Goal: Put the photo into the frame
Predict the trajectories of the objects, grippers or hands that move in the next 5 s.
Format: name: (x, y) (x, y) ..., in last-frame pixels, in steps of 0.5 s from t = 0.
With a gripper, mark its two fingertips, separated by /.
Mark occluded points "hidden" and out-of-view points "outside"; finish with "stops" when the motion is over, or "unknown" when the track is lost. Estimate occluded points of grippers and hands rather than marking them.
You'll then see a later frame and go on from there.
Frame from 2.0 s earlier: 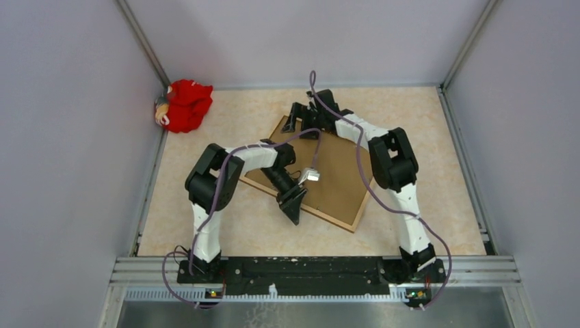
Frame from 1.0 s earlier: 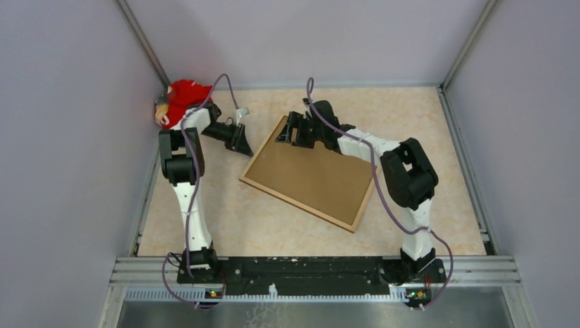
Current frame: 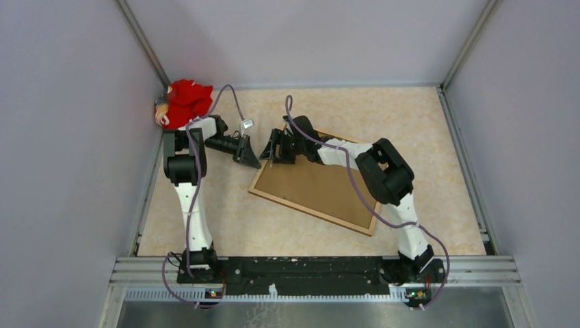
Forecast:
robot's left gripper: (261, 167)/(261, 167) (261, 167)/(261, 167) (261, 167)/(261, 167) (261, 167)/(261, 167) (261, 167)/(261, 167) (258, 167)/(263, 167) (251, 157)/(257, 164) (247, 156)/(252, 166) (249, 159)/(250, 173) (245, 171)/(244, 197) (260, 169)/(252, 190)
robot's right gripper: (260, 158)/(272, 162) (261, 161)/(272, 165) (259, 163)/(270, 167) (258, 161)/(269, 165) (258, 160)/(269, 164) (267, 166)/(282, 165) (301, 216)/(311, 204) (309, 214)/(316, 205) (313, 213)/(315, 210) (304, 204)/(305, 204) (295, 191)/(296, 190)

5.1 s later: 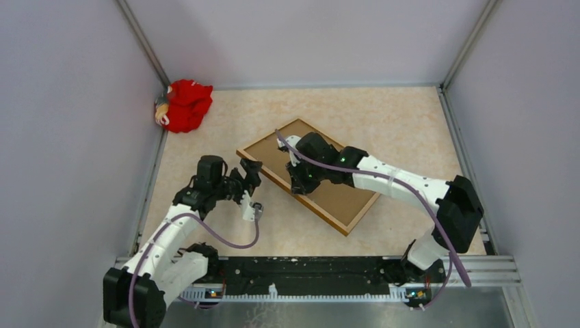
wooden picture frame with photo: (316, 170) (313, 166) (310, 162) (307, 157) (305, 154) (310, 142) (319, 133) (316, 152) (312, 175) (312, 180) (312, 180)
robot's left gripper: (262, 164)/(254, 183) (264, 157)/(262, 162) (262, 148)/(261, 154) (263, 151)/(261, 157) (263, 141)/(260, 163) (238, 96)/(247, 127) (237, 101)/(249, 127) (241, 120)/(254, 140) (240, 142)/(254, 156) (234, 144)/(251, 155) (225, 160)/(246, 165)
robot's right gripper: (294, 190)/(294, 190) (287, 185)/(298, 175) (304, 192)/(320, 168) (315, 183)/(327, 161) (315, 170)/(318, 164) (304, 141)/(308, 136) (340, 110)/(345, 110) (345, 152)/(349, 154) (344, 173)/(353, 177) (358, 164)/(380, 171) (406, 165)/(431, 176)

